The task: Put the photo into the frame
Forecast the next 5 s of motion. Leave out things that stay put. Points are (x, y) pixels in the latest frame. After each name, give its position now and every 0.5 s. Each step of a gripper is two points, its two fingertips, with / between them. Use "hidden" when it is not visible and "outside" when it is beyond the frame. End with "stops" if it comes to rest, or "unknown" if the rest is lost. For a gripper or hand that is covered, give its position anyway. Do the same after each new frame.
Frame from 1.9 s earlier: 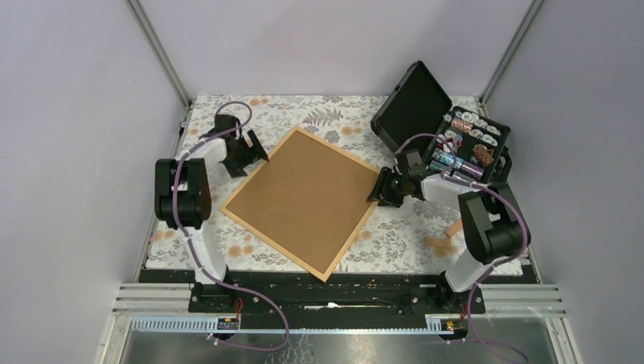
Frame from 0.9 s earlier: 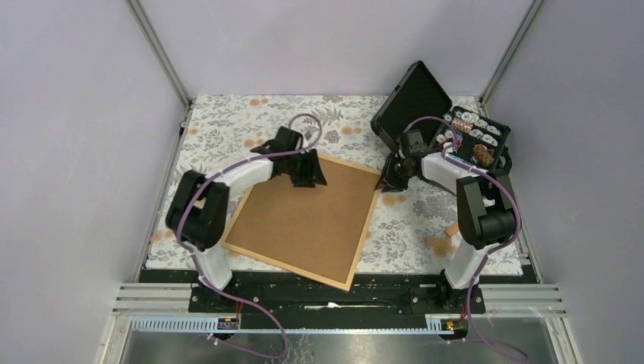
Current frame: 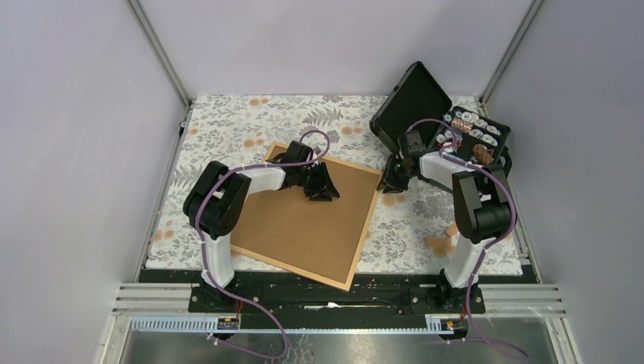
robot's right gripper: (378, 189)/(383, 191) (375, 189)/(381, 191) (374, 191)/(380, 193) (363, 184)/(378, 188) (369, 222)/(375, 225) (364, 224)/(369, 226) (364, 224)/(369, 226) (367, 224)/(372, 227) (365, 225)/(370, 227) (364, 226)/(369, 228) (357, 221)/(370, 224)

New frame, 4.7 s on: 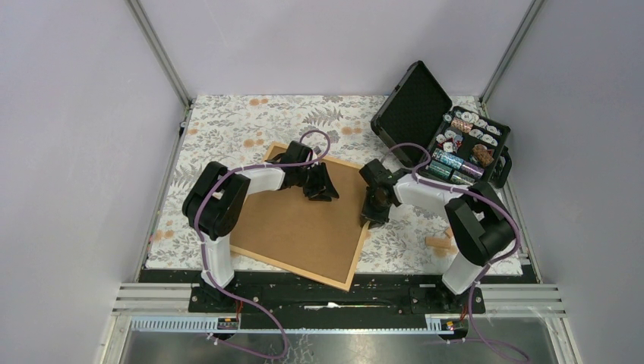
wooden picture frame with brown backing: (305, 210) (303, 210) (292, 201) (292, 201) (292, 201) (292, 201) (292, 201) (292, 201) (292, 201) (289, 200) (285, 198)
robot's left gripper: (331, 199)/(338, 196) (317, 189)/(333, 183) (304, 204)/(320, 198) (306, 211)/(321, 204) (308, 211)/(322, 203) (308, 211)/(322, 203) (310, 211)/(323, 202) (311, 211)/(324, 202) (310, 211)/(324, 203) (306, 211)/(323, 203) (274, 191)/(294, 179)
robot's right gripper: (364, 227)/(369, 229) (363, 211)/(372, 212) (350, 185)/(357, 184) (361, 223)/(366, 223) (352, 233)/(356, 233) (352, 235)/(355, 235) (352, 235)/(355, 235) (353, 237)/(357, 238) (348, 238)/(358, 238) (347, 229)/(358, 229) (346, 207)/(348, 206)

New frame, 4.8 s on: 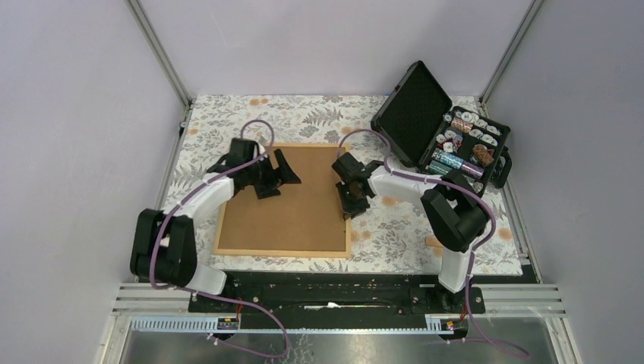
wooden picture frame with brown backing: (287, 199) (283, 195) (282, 178) (289, 189) (290, 206) (291, 217) stops
robot's left gripper: (282, 193)/(301, 181) (273, 195)/(293, 183) (294, 214)/(314, 204) (332, 232)/(350, 223) (336, 217)/(355, 209) (306, 204)/(324, 195) stops
robot's right gripper: (347, 217)/(351, 217) (339, 166)/(340, 164) (342, 152)/(367, 145) (334, 190)/(352, 195) (349, 195)/(366, 197) (349, 173)/(354, 173) (348, 173)/(351, 173) (348, 174)/(350, 174) (346, 174)/(350, 174) stops

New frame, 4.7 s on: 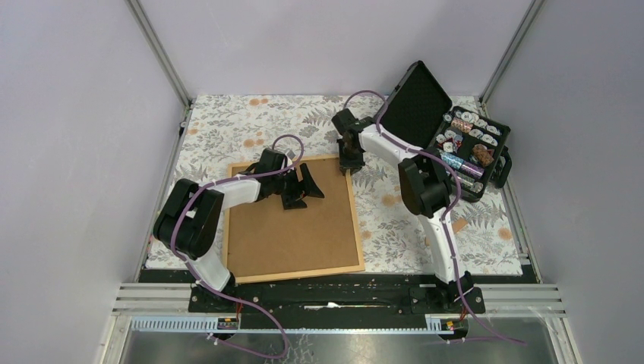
wooden picture frame with brown backing: (291, 217) (291, 217) (291, 217) (292, 204) (293, 191) (293, 187) (291, 198) (288, 220) stops
robot's left gripper: (307, 205)/(323, 196) (307, 205)/(323, 196) (300, 196)/(320, 189) (297, 205)/(318, 197) (297, 206)/(317, 199) (309, 221)/(329, 214) (329, 232)/(347, 225) (338, 224)/(357, 217) (308, 207)/(326, 197) stops
robot's right gripper: (345, 176)/(350, 176) (330, 175)/(349, 173) (351, 217)/(369, 213) (353, 223)/(356, 221) (344, 159)/(353, 147) (349, 187)/(375, 186) (343, 196)/(358, 201) (344, 188)/(359, 190) (351, 209)/(357, 210) (349, 215)/(353, 216) (347, 216)/(353, 216)

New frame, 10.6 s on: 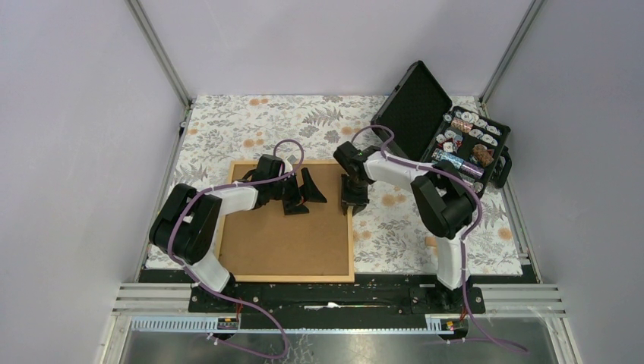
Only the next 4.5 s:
wooden picture frame with brown backing: (288, 220) (288, 220) (287, 220) (288, 211) (295, 196) (298, 194) (298, 198) (298, 208) (301, 213) (302, 214)
robot's left gripper: (309, 210)/(326, 200) (307, 212)/(325, 202) (302, 209)/(322, 199) (292, 206)/(311, 195) (263, 190)/(282, 176) (245, 153)/(262, 136) (250, 157)/(266, 141) (240, 191)/(257, 174) (240, 182)/(261, 168) (271, 189)/(293, 180)
robot's right gripper: (347, 216)/(354, 216) (343, 213)/(359, 212) (346, 222)/(360, 221) (347, 205)/(347, 205) (343, 160)/(353, 149) (345, 177)/(371, 176) (348, 202)/(370, 212) (350, 189)/(372, 197) (360, 191)/(376, 197) (364, 204)/(375, 207)

